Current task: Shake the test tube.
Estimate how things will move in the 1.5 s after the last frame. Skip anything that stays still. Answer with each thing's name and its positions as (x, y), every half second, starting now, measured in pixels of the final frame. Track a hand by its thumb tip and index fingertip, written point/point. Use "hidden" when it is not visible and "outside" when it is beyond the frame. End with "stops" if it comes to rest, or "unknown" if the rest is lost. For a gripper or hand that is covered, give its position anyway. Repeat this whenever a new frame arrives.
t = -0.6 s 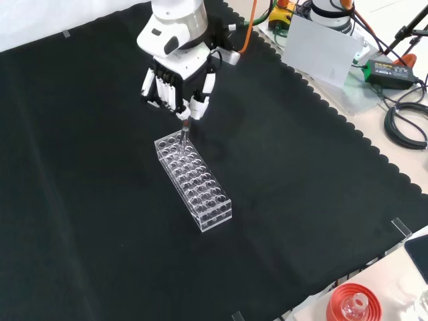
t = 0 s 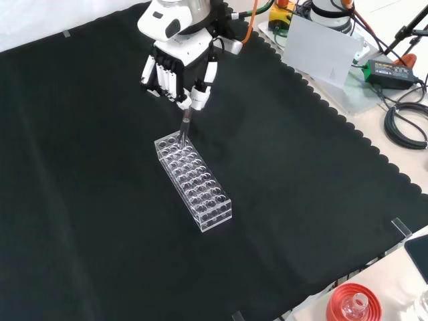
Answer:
clear test tube: (185, 127) (201, 140) (192, 127) (183, 113)
white five-fingered robot hand: (195, 107)/(185, 106) (211, 118)/(201, 117) (202, 105)/(192, 103) (193, 92)/(184, 89)

